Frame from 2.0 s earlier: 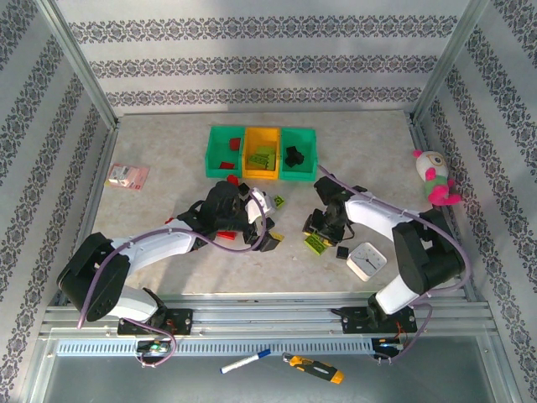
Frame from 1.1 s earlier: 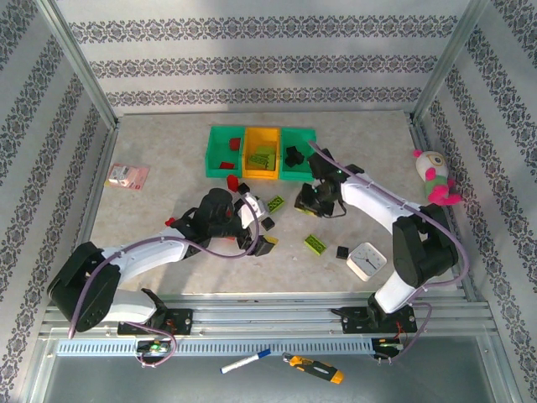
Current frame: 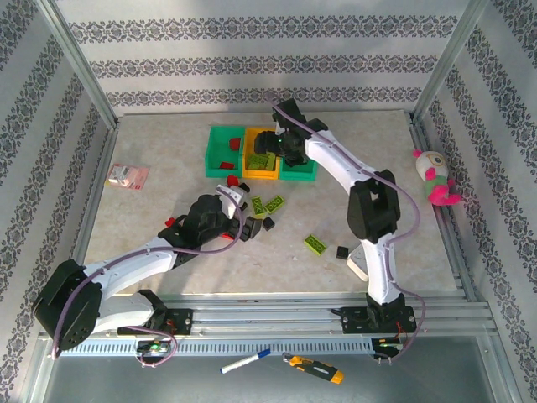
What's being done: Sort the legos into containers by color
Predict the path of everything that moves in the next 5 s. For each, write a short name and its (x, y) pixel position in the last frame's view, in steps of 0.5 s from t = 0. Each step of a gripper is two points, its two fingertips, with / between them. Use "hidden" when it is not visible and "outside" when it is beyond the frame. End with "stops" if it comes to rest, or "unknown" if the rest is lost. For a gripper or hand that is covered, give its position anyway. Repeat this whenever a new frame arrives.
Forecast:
small red lego brick: (171, 223) hidden (175, 228) hidden hidden hidden hidden (222, 153) (229, 150) stops
robot's left gripper: (235, 202)/(259, 218) (198, 201)/(228, 205) (156, 222)/(185, 210) (161, 235)/(181, 221) (171, 232)/(178, 227) (175, 191)/(182, 186) (206, 153)/(213, 149) (206, 153)/(224, 146) (197, 163)/(225, 153) (185, 205)/(213, 194) (200, 197)/(227, 197)
robot's right gripper: (260, 149)/(280, 152) (268, 166)/(293, 165) (244, 188)/(269, 182) (237, 187)/(261, 180) (236, 185)/(260, 177) (236, 183)/(261, 175) (247, 180)/(273, 172) (262, 175)/(289, 169) (261, 181)/(288, 177) (263, 183)/(289, 186) (272, 190)/(292, 202)

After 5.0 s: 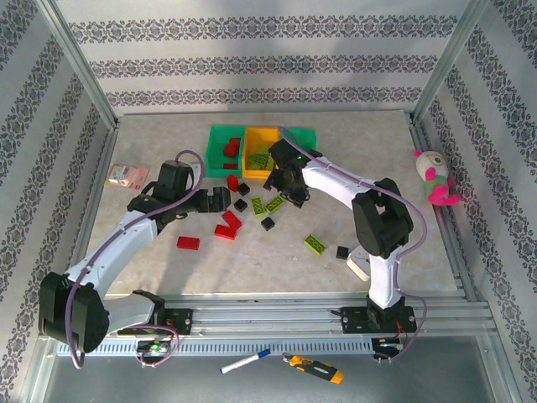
lime green lego brick: (275, 204) (274, 206) (274, 210) (277, 198) (264, 166) (261, 152) stops
long red lego brick: (188, 243) (188, 243) (188, 243) (188, 243) (188, 243) (188, 243) (188, 243) (188, 243) (188, 243) (190, 232) (196, 201)
robot's left gripper: (201, 197)/(227, 197) (207, 194)/(232, 199) (208, 196)/(233, 202) (212, 197)/(237, 206) (211, 194)/(237, 205) (201, 197)/(229, 204) (181, 216)/(212, 213) (171, 244)/(192, 225) (182, 253)/(193, 233) (191, 249)/(194, 242) (195, 198)/(200, 191)
robot's right gripper: (272, 190)/(292, 202) (273, 200)/(285, 209) (276, 205)/(282, 210) (279, 191)/(283, 193) (261, 148)/(266, 148) (256, 135)/(266, 136) (255, 144)/(282, 142) (260, 161)/(287, 158) (259, 162)/(287, 160) (261, 165)/(289, 163) (264, 165)/(292, 165)

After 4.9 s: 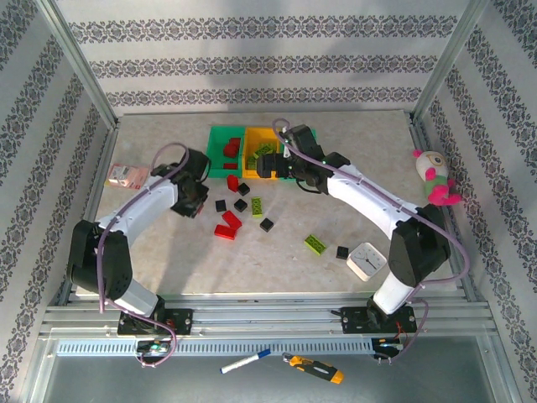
long red lego brick: (193, 207) (215, 167) (227, 157) stops
lime green lego brick: (315, 244) (315, 244) (315, 244) (315, 244) (314, 246) (314, 248) (304, 226) (282, 177) (269, 154) (265, 147) (266, 145)
robot's left gripper: (193, 211)/(198, 204) (212, 159)/(217, 154) (211, 157)/(227, 146) (193, 164)/(221, 153) (203, 194)/(231, 199) (220, 199)/(242, 215) (223, 197)/(244, 214) (219, 202)/(241, 217) (214, 202)/(238, 216) (206, 207)/(233, 215) (208, 218)/(234, 228)
robot's right gripper: (263, 165)/(291, 164) (268, 166)/(296, 166) (270, 165)/(298, 165) (273, 187)/(301, 184) (293, 232)/(318, 219) (302, 252)/(316, 240) (303, 243)/(309, 238) (275, 176)/(282, 174) (266, 140)/(272, 140) (252, 131)/(273, 129) (268, 149)/(295, 146)

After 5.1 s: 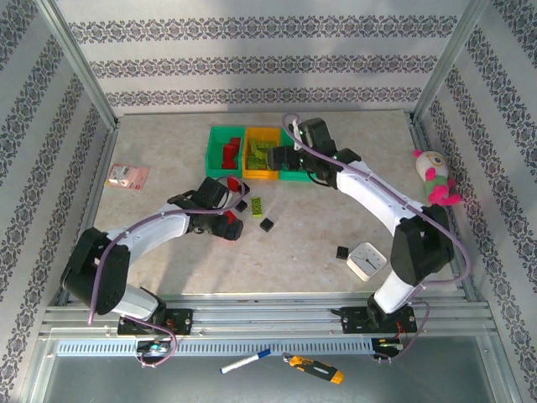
long red lego brick: (225, 232) (225, 233) (223, 231) hidden hidden hidden hidden (218, 160) stops
robot's left gripper: (209, 221)/(235, 230) (213, 230)/(236, 236) (216, 230)/(233, 234) (213, 199)/(231, 202) (209, 164)/(227, 165) (216, 141)/(233, 142) (210, 137)/(237, 140) (206, 149)/(233, 157) (208, 202)/(228, 223) (205, 217)/(223, 242) (206, 218)/(224, 244)
robot's right gripper: (272, 156)/(300, 154) (279, 169)/(307, 167) (281, 168)/(309, 166) (279, 169)/(306, 167) (277, 170)/(304, 168) (279, 169)/(306, 167) (279, 169)/(307, 167) (278, 191)/(306, 187) (261, 228)/(281, 219) (258, 228)/(272, 219) (263, 226)/(269, 222)

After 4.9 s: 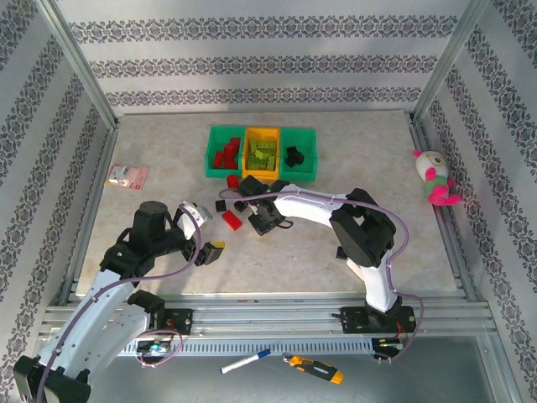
small black lego brick: (266, 225) (269, 201) (276, 180) (291, 165) (296, 166) stops
small black lego brick: (342, 253) (342, 253) (342, 253) (342, 253) (342, 253) (342, 253) (342, 253) (340, 255) (336, 259) (334, 259) (326, 259)
robot's left gripper: (206, 218)/(223, 244) (210, 216)/(227, 240) (219, 213)/(236, 236) (227, 201)/(244, 224) (227, 196)/(246, 217) (253, 205)/(267, 230) (260, 209)/(272, 236) stops
robot's right gripper: (262, 228)/(271, 222) (264, 214)/(270, 210) (277, 156)/(283, 155) (291, 153)/(298, 153) (292, 155)/(315, 155) (326, 202)/(352, 204) (328, 235)/(351, 238) (326, 243)/(347, 246) (318, 249)/(337, 251) (324, 254)/(344, 258) (320, 255)/(331, 257)

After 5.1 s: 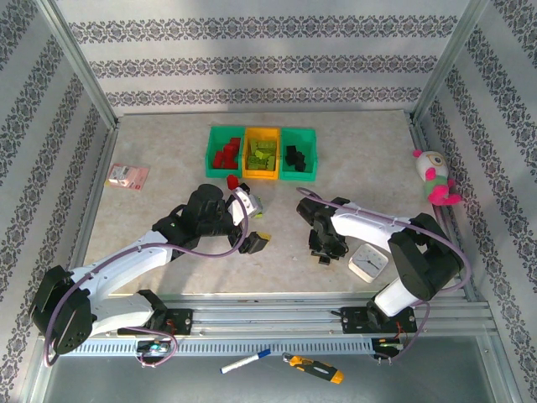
small black lego brick: (325, 259) (315, 233) (302, 165) (293, 161) (293, 165) (293, 165) hidden hidden hidden hidden hidden
long red lego brick: hidden hidden hidden (232, 220) (232, 220) (232, 220) (232, 220) (231, 222) (226, 216) (226, 186) (225, 156)
robot's left gripper: (256, 209)/(269, 237) (255, 211)/(268, 237) (253, 202)/(270, 226) (243, 193)/(266, 210) (218, 191)/(249, 192) (213, 208)/(239, 197) (218, 226)/(234, 215) (224, 227)/(235, 219) (223, 219)/(230, 215) (215, 174)/(222, 170) (215, 156)/(224, 152)
robot's right gripper: (321, 255)/(330, 257) (313, 231)/(320, 233) (305, 162)/(311, 163) (295, 152)/(305, 154) (296, 150)/(323, 152) (286, 186)/(313, 177) (277, 191)/(303, 181) (275, 189)/(302, 179) (272, 191)/(298, 180) (269, 186)/(295, 176) (265, 181)/(292, 171)

